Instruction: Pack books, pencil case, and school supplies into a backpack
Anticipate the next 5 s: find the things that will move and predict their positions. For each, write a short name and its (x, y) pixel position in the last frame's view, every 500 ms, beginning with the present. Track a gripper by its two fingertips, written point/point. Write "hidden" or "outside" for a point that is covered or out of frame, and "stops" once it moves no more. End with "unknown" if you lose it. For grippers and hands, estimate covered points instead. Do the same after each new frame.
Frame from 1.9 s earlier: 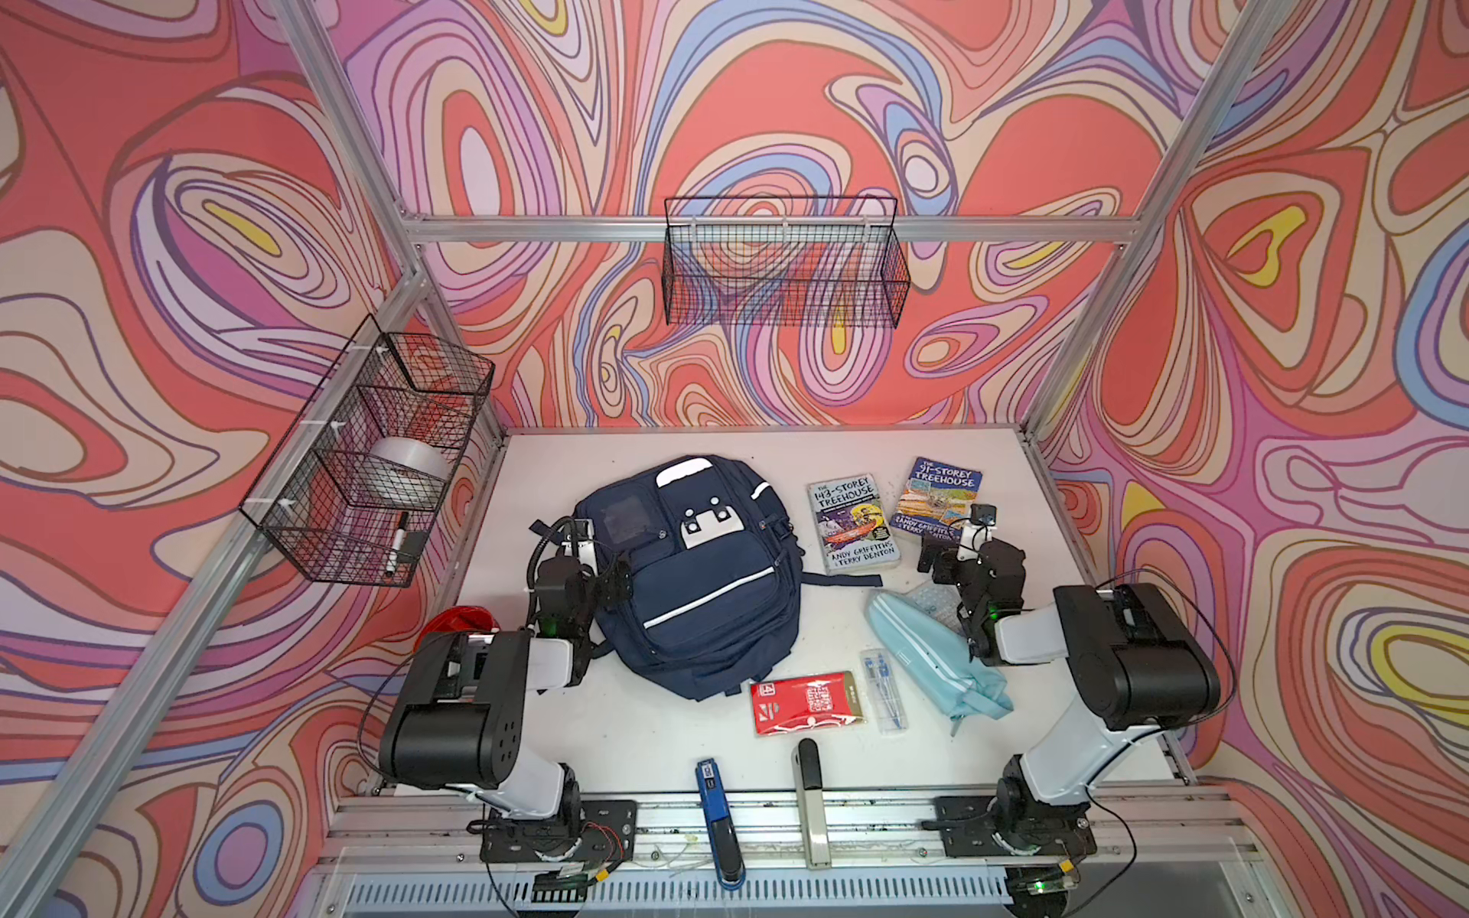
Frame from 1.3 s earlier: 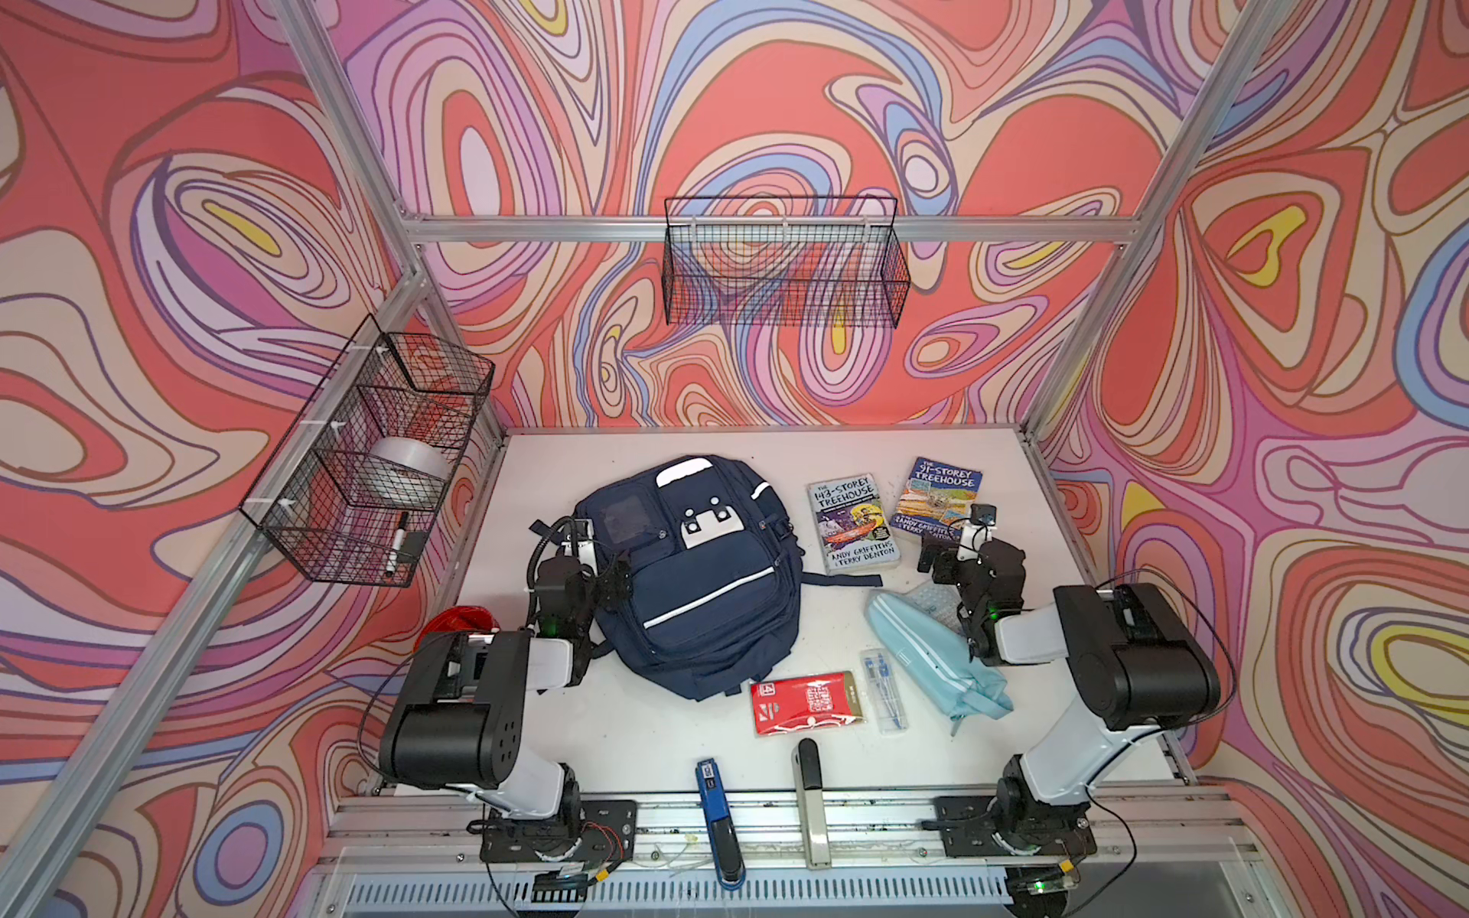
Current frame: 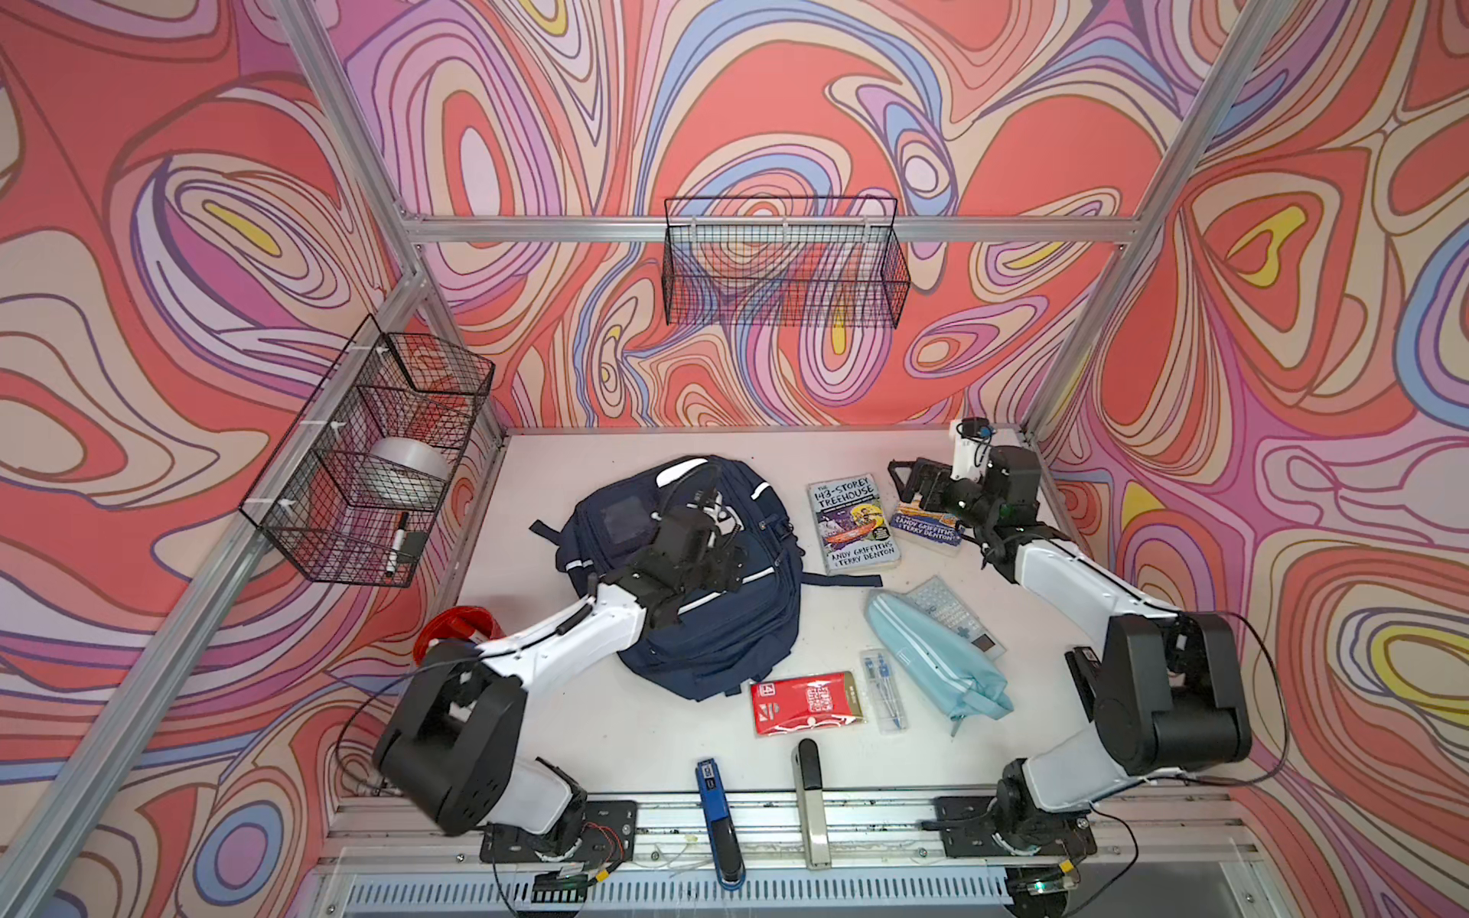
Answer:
navy backpack: (695, 574) (695, 574) (692, 569) (685, 559) (679, 543) (673, 527) (670, 521) (667, 520) (661, 519) stops
left gripper: (721, 537)/(744, 553) (771, 580)/(774, 598) (739, 570)/(741, 584) (700, 560)/(707, 567) (702, 569)/(709, 576) (704, 579)/(711, 586) (705, 583)/(712, 590) (712, 581)/(720, 589) (723, 577)/(733, 587) (733, 572)/(744, 583) (737, 565)/(748, 571)
right gripper: (897, 493)/(891, 466) (791, 497)/(789, 475) (770, 505)/(770, 489) (775, 521)/(775, 511) (770, 530)/(769, 521) (766, 540)/(764, 531) (756, 555)/(754, 546) (751, 554)/(748, 545) (751, 541)/(748, 532) stops

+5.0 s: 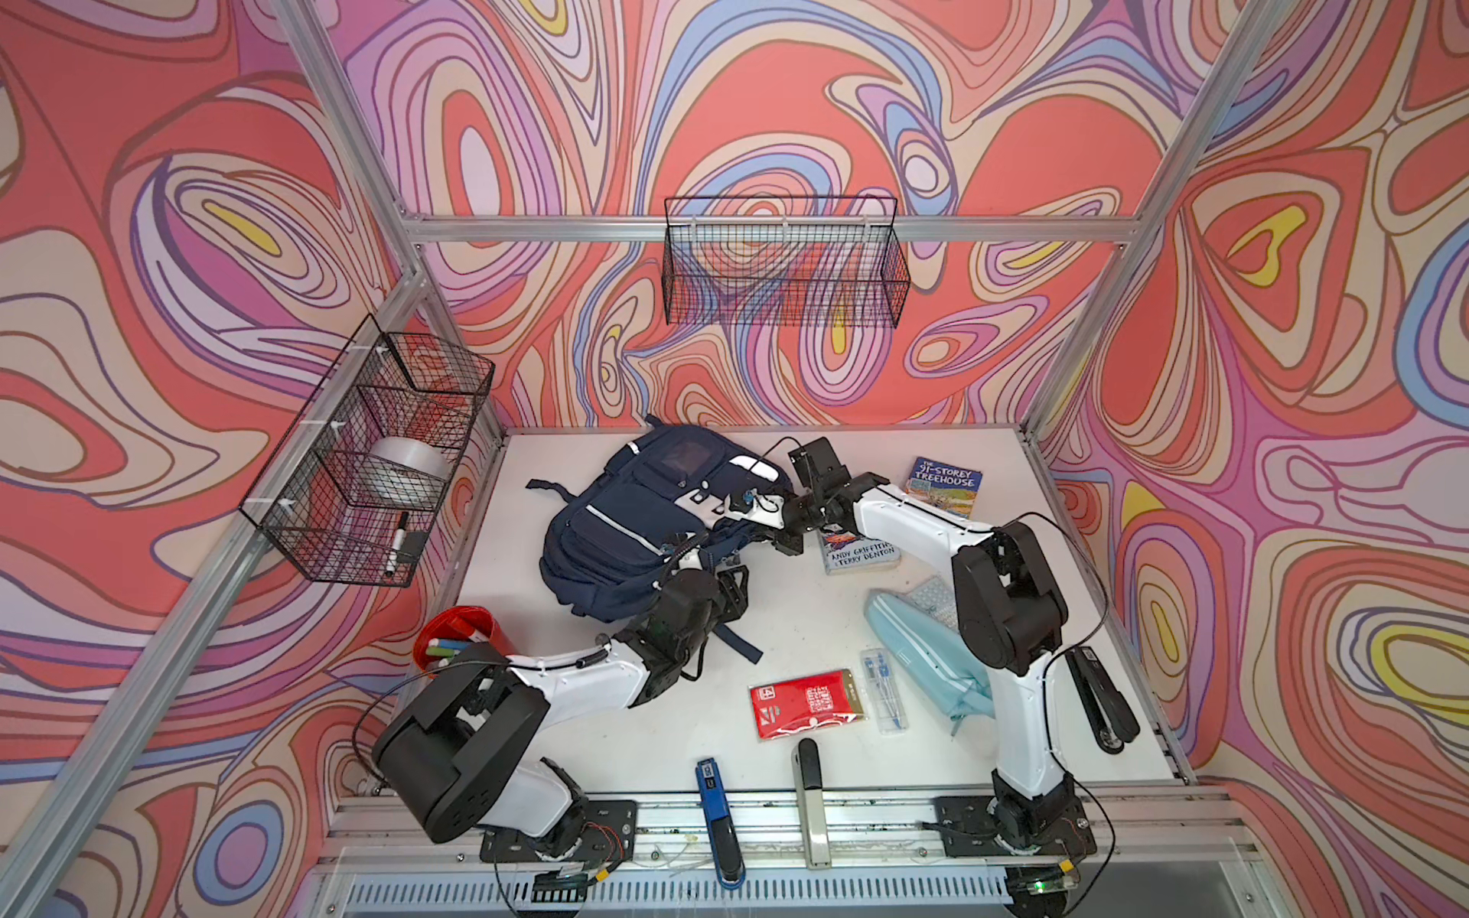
left gripper: (737, 565)/(748, 571) (734, 564)/(743, 571) (721, 572)/(730, 579) (728, 566)/(741, 573) (739, 555)/(757, 565) (732, 561)/(743, 568) (723, 575)/(732, 582) (720, 580)/(729, 587) (714, 579)/(724, 585) stops

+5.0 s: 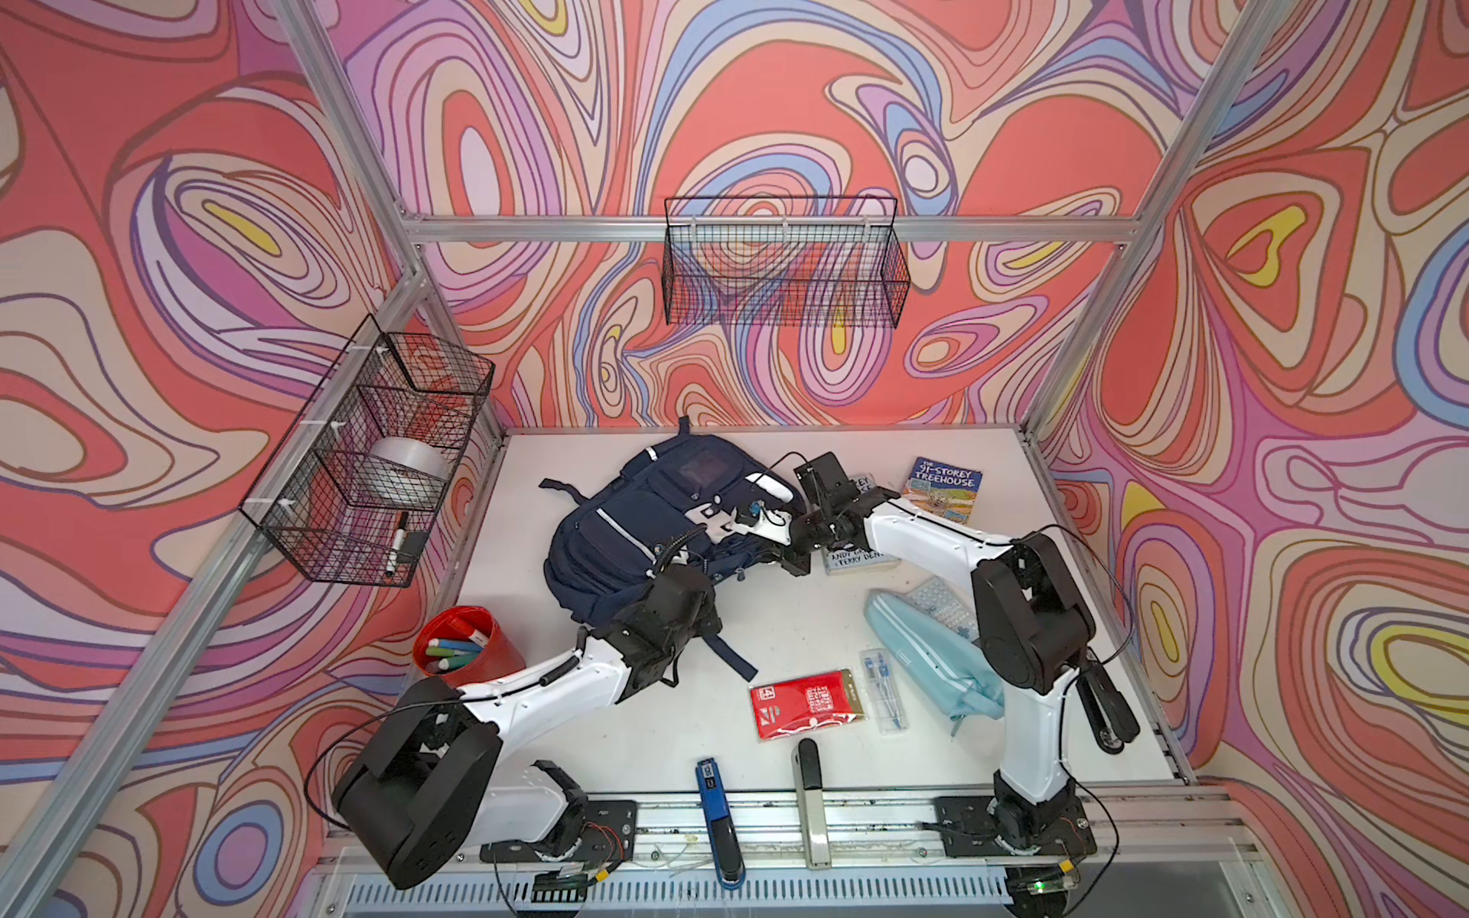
navy backpack: (661, 526) (659, 526) (661, 523) (661, 523) (661, 523) (659, 523) (663, 521) (668, 518) (675, 516) (682, 516) (692, 518)
left gripper: (705, 581)/(714, 585) (712, 581)/(723, 588) (709, 574)/(725, 583) (707, 592)/(728, 604) (715, 577)/(731, 585) (707, 577)/(718, 584) (679, 592)/(689, 597) (668, 595)/(675, 600) (664, 596)/(671, 600) (666, 594)/(673, 599) (649, 592)/(656, 598)
right gripper: (757, 553)/(755, 544) (757, 553)/(755, 544) (757, 553)/(755, 544) (757, 553)/(755, 544) (757, 553)/(755, 544) (756, 555)/(754, 545) (753, 558)/(751, 549) (746, 571)/(744, 562) (732, 585)/(731, 575) (714, 599)/(714, 588) (730, 602)/(730, 591)

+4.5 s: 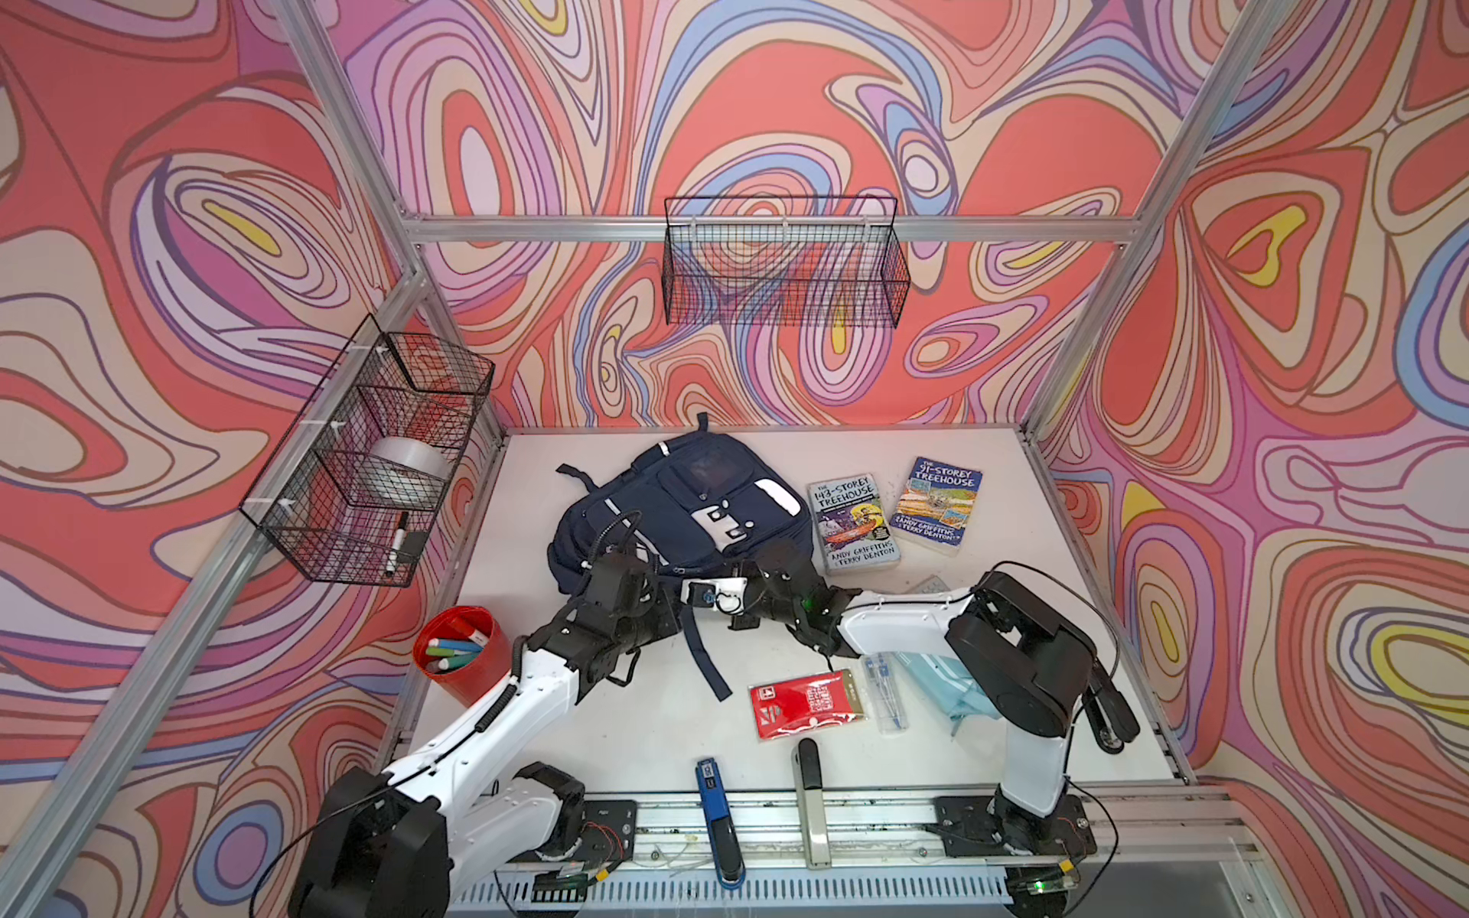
navy backpack: (682, 516) (692, 518) (702, 520) (708, 524) (714, 527) (723, 530) (690, 526) (658, 530) stops
grey-blue Treehouse book: (852, 523) (859, 525) (865, 526) (865, 526) (870, 526) (881, 528) stops
left gripper: (666, 594)/(673, 599) (649, 592)/(656, 598) (636, 590)/(643, 597) (638, 592)/(644, 599) (632, 590)/(639, 597) (625, 588)/(632, 594) (639, 609)/(646, 616) (661, 618)/(668, 625) (666, 613)/(673, 620) (658, 605)/(665, 612) (653, 602)/(660, 609)
right gripper: (714, 599)/(714, 588) (730, 602)/(730, 591) (731, 604)/(731, 594) (682, 606)/(682, 597) (699, 615)/(699, 606) (720, 615)/(720, 606) (735, 585)/(735, 576) (727, 596)/(727, 587) (720, 612)/(720, 603) stops

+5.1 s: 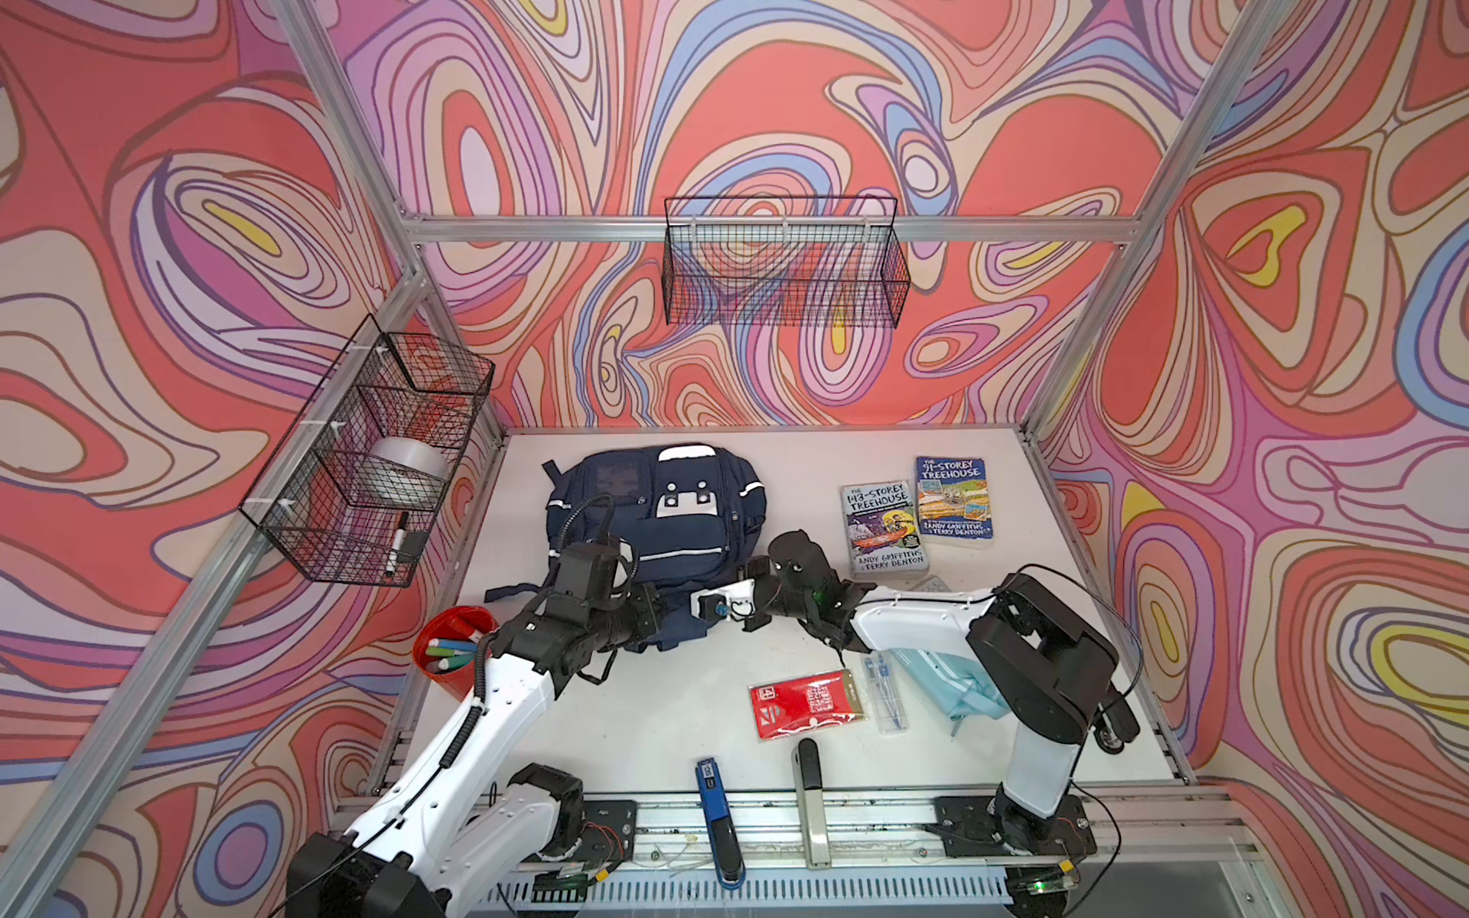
navy backpack: (654, 537) (661, 537) (663, 533) (664, 529) (665, 526) (669, 524) (671, 523) (669, 522) (674, 524) (701, 524) (709, 531)
right gripper: (718, 610)/(718, 601) (739, 604)/(739, 594) (727, 613)/(728, 603) (715, 622)/(716, 612) (703, 629)/(705, 620) (736, 611)/(737, 602) (747, 600)/(747, 591) (717, 604)/(717, 594) (709, 610)/(709, 601) (744, 608)/(744, 599) (723, 609)/(726, 597)

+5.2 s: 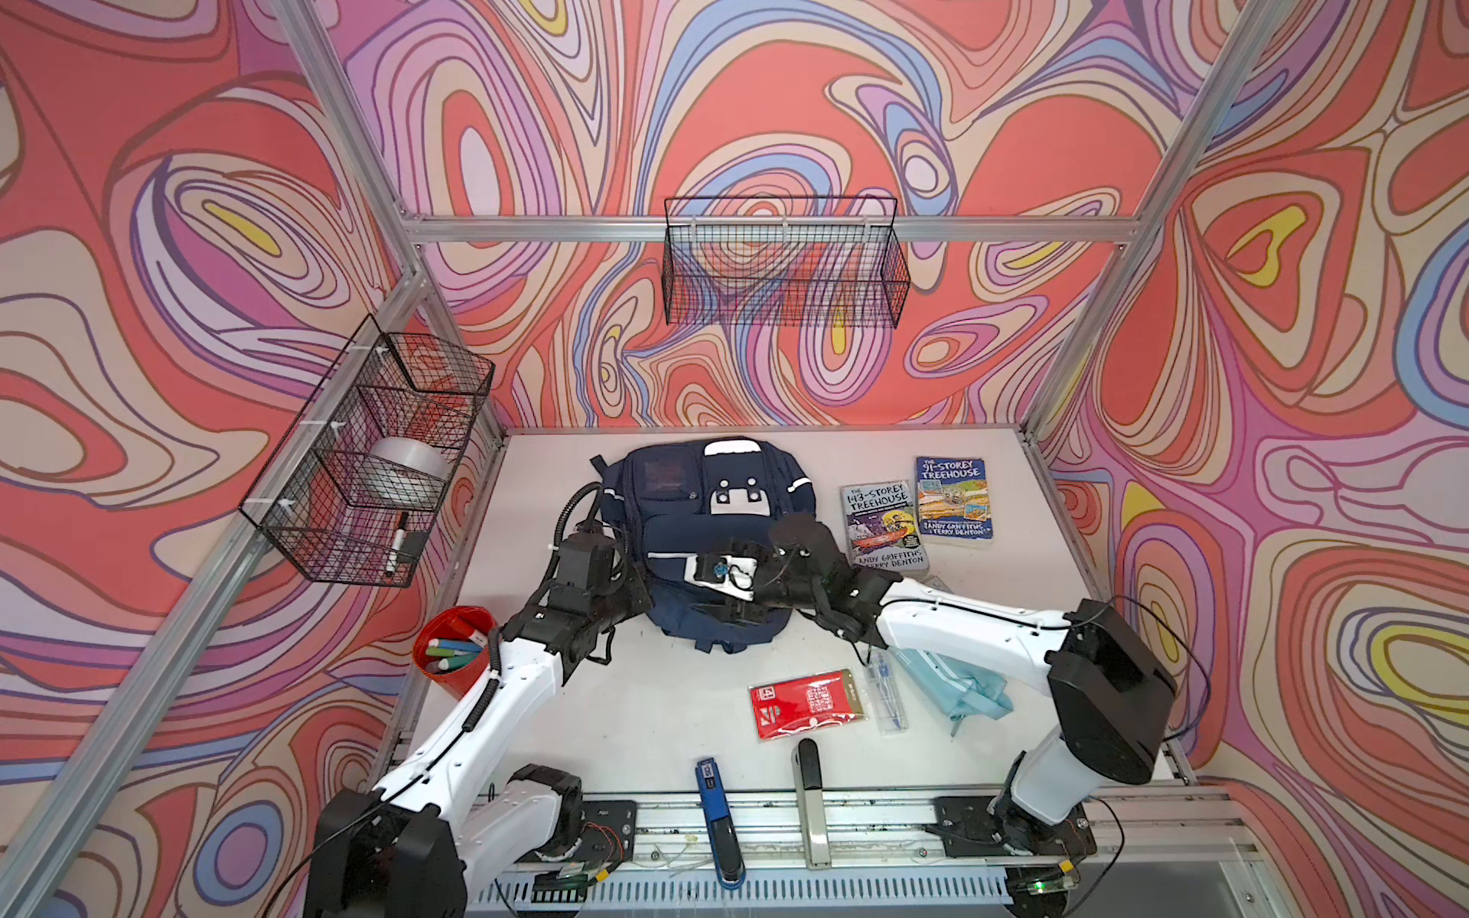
left gripper: (640, 581)/(647, 588) (637, 587)/(644, 594) (644, 582)/(651, 589) (646, 566)/(653, 573) (637, 555)/(644, 562) (633, 548)/(640, 555) (609, 510)/(624, 536) (730, 545)/(736, 567) (775, 577)/(763, 607) (782, 585)/(766, 613) (781, 596)/(761, 623)
right gripper: (700, 613)/(705, 599) (677, 631)/(681, 618) (701, 624)/(705, 613) (741, 622)/(743, 613) (753, 627)/(756, 618) (760, 629)/(762, 620) (769, 621)/(768, 607) (820, 570)/(812, 543) (843, 562)/(827, 528) stops

